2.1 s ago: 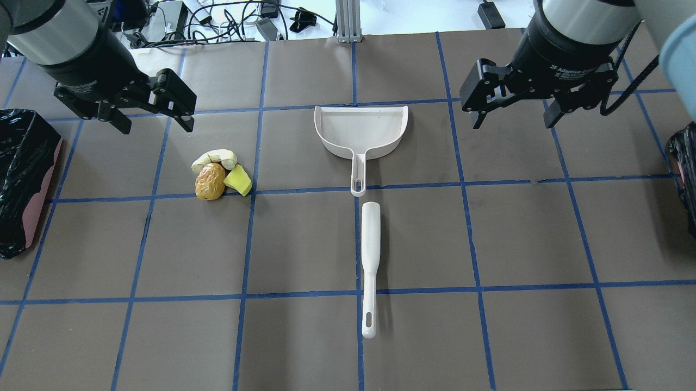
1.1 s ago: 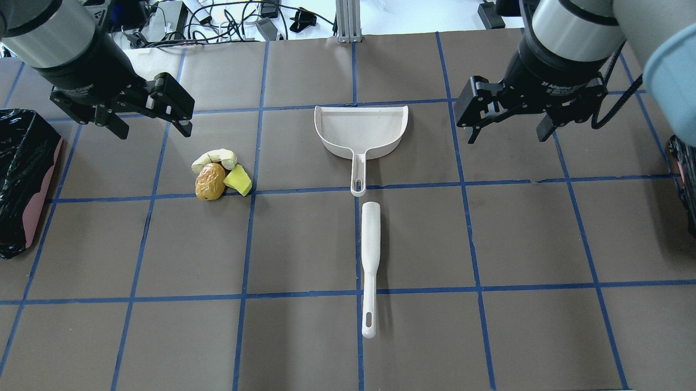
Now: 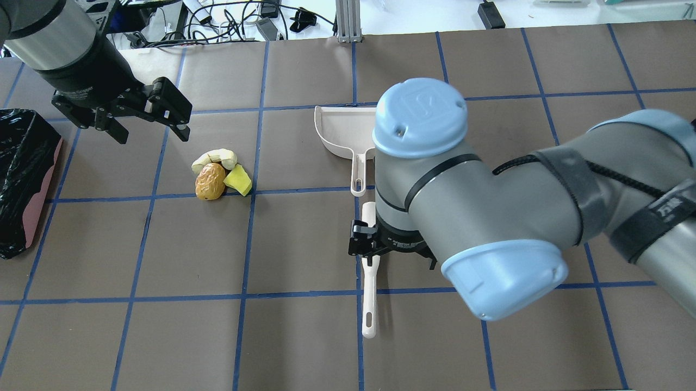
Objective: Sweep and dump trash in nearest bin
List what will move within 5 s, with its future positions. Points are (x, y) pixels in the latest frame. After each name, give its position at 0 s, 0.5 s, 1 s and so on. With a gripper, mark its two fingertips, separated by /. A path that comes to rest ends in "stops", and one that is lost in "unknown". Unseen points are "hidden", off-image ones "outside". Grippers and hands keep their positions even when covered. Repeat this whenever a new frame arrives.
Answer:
robot's left gripper: (130, 140)/(186, 137) (133, 139)/(189, 136) (140, 123)/(194, 119) (189, 96)/(240, 92) (266, 102)/(311, 100) (310, 122)/(352, 123) (329, 145)/(369, 147) (339, 164)/(378, 169) (341, 176)/(378, 182) (346, 182)/(371, 186) (352, 179)/(366, 181)
robot's right gripper: (372, 261)/(428, 265) (364, 272)/(418, 278) (356, 285)/(408, 292) (346, 305)/(389, 308) (351, 318)/(391, 318) (363, 319)/(378, 319) (365, 317)/(378, 317) (364, 316)/(377, 317) (364, 318)/(377, 319) stops

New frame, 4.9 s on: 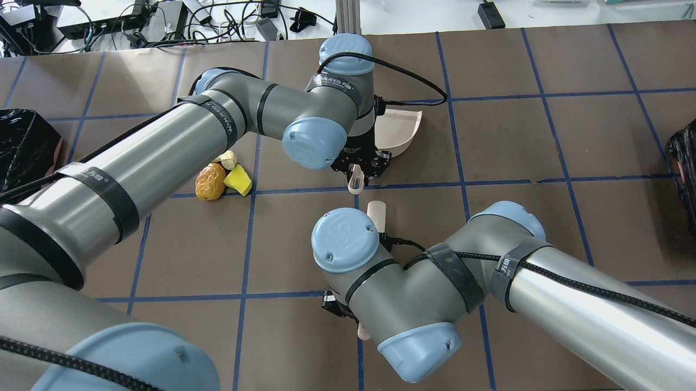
white dustpan: (371, 136) (359, 112) (296, 68) (186, 84) (121, 122) (111, 156) (123, 164) (144, 162) (150, 162) stops
white hand brush: (371, 267) (371, 267) (368, 257) (327, 221) (277, 202) (256, 200) (243, 206) (231, 221) (219, 224) (207, 217) (195, 206)
robot's left gripper: (352, 182)/(366, 184) (338, 154)/(353, 156) (250, 111)/(264, 115) (112, 108)/(121, 117) (18, 133)/(20, 145) (23, 146)/(18, 159) (46, 151)/(42, 163) (72, 146)/(68, 157) (77, 145)/(73, 156) stops
robot's right gripper: (361, 319)/(374, 321) (358, 319)/(371, 321) (347, 305)/(359, 309) (302, 263)/(312, 269) (255, 230)/(264, 238) (227, 223)/(235, 230) (201, 231)/(207, 240) (178, 242)/(182, 251) (173, 252)/(179, 260) (169, 249)/(177, 255) (165, 241)/(175, 246)

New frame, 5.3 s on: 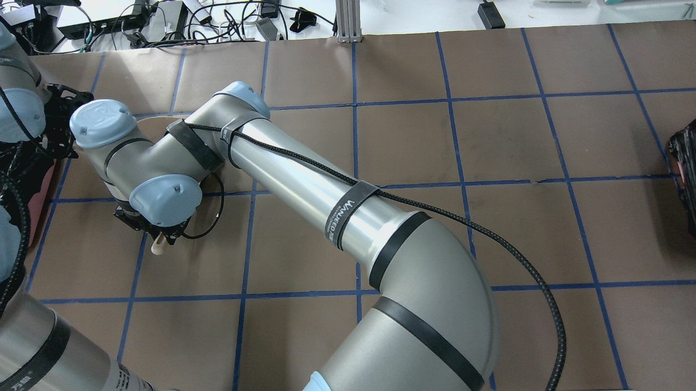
white dustpan: (150, 162) (150, 162) (150, 162) (150, 162) (150, 162) (150, 162) (150, 162) (150, 162) (150, 162) (151, 161) (169, 150)
white hand brush: (188, 199) (174, 198) (169, 188) (185, 158) (199, 131) (191, 151) (183, 170) (182, 168) (182, 165) (240, 145) (326, 167)
pale curved banana piece: hidden hidden hidden hidden hidden hidden hidden hidden hidden (186, 141) (202, 131)
orange-brown bread roll: hidden hidden hidden hidden (147, 178) (146, 179) (146, 179) (146, 181) (146, 182) (147, 182) (166, 175)
yellow sponge piece: hidden hidden hidden hidden (178, 153) hidden hidden hidden (148, 160) (149, 159) (166, 151)
robot's left gripper: (79, 144)/(74, 155) (78, 144)/(74, 155) (78, 144)/(74, 155) (79, 144)/(74, 155) (79, 144)/(74, 155) (79, 144)/(75, 156) (79, 144)/(75, 156) (79, 144)/(75, 156) (79, 144)/(75, 155) (80, 143)/(76, 155) (98, 141)/(95, 153)
robot's right gripper: (161, 239)/(173, 241) (162, 243)/(174, 240) (159, 242)/(173, 239) (194, 190)/(207, 191) (202, 173)/(213, 177) (193, 189)/(205, 190) (171, 224)/(184, 222) (162, 231)/(175, 229) (171, 223)/(185, 221) (255, 197)/(268, 194) (336, 218)/(350, 215)

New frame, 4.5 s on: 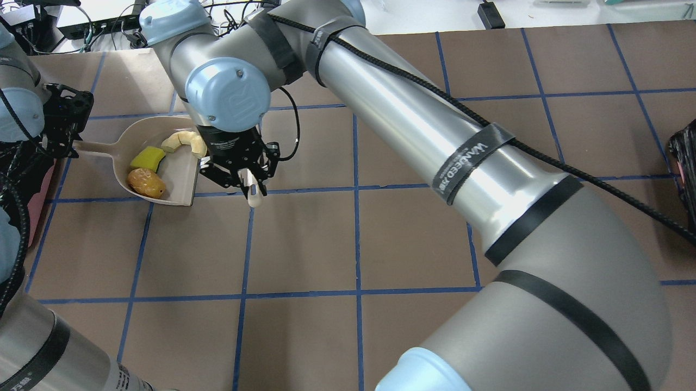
white dustpan: (150, 162) (168, 151) (122, 138) (68, 125) (18, 116) (2, 141) hidden hidden hidden hidden hidden
white hand brush: (235, 143) (321, 166) (371, 187) (417, 209) (460, 228) (471, 233) (472, 237) (435, 239) (398, 240) (379, 243) (370, 247)
pale curved banana piece: (185, 141) (201, 131) (152, 116) (93, 100) (40, 86) hidden hidden hidden (5, 153) (6, 150) (6, 146)
orange-brown bread roll: (146, 182) (165, 176) (122, 164) (71, 152) (24, 141) hidden hidden hidden hidden hidden hidden
yellow sponge piece: (148, 160) (164, 152) (117, 142) (62, 131) (11, 122) hidden hidden hidden hidden hidden hidden
robot's left gripper: (80, 143)/(75, 155) (97, 141)/(93, 153) (88, 140)/(86, 151) (14, 138)/(16, 149) outside outside outside outside outside outside outside
robot's right gripper: (250, 197)/(263, 194) (331, 216)/(345, 213) (401, 246)/(415, 244) (438, 262)/(452, 261) (465, 280)/(479, 279) (479, 282)/(493, 281) (484, 287)/(497, 286) (475, 287)/(488, 286) (407, 292)/(420, 290) (359, 289)/(371, 287) (353, 294)/(366, 293)

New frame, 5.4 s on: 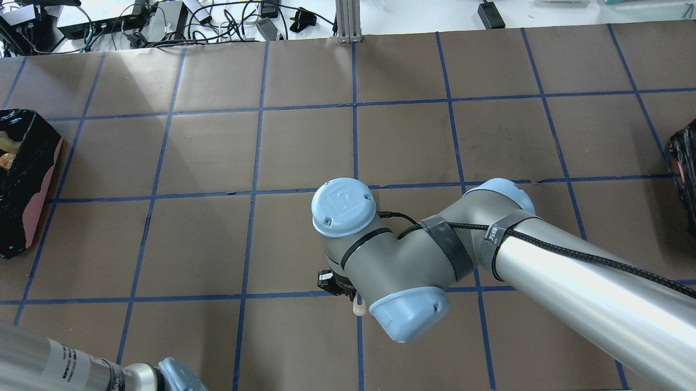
white dustpan: hidden hidden hidden hidden hidden (85, 58) (173, 72) (260, 85) (325, 100) (354, 115) (361, 126)
robot's left gripper: outside outside outside outside outside outside (118, 86)/(132, 94) (228, 118)/(244, 121) (297, 140)/(313, 141) (332, 154)/(348, 156) (343, 170)/(358, 171)
robot's right gripper: (354, 297)/(367, 297) (350, 300)/(363, 301) (350, 302)/(363, 303) (352, 306)/(365, 307) (341, 302)/(375, 304) (339, 285)/(381, 284) (360, 232)/(412, 227) (407, 170)/(466, 162) (452, 135)/(512, 125) (455, 120)/(515, 111) (455, 120)/(515, 110)

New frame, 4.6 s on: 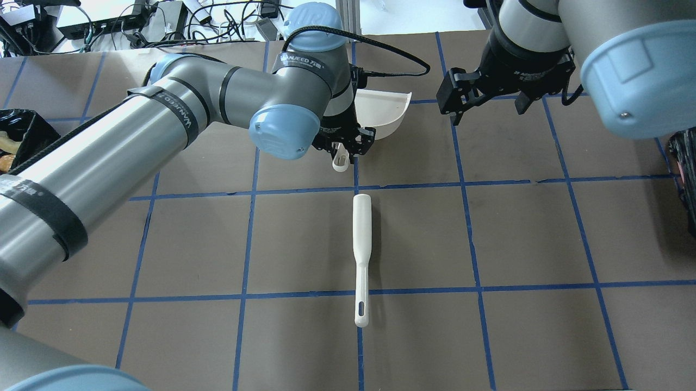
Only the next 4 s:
white dustpan: (360, 118) (361, 128) (362, 136) (362, 140) stops
robot's left gripper: (337, 158)/(352, 160) (344, 172)/(359, 173) (345, 177)/(360, 178) (347, 181)/(362, 182) (351, 185)/(366, 185) (340, 176)/(377, 174) (297, 137)/(341, 130) (213, 99)/(261, 91) (139, 102)/(193, 95)
robot's right gripper: (456, 120)/(516, 110) (456, 120)/(516, 110) (469, 115)/(529, 108) stops

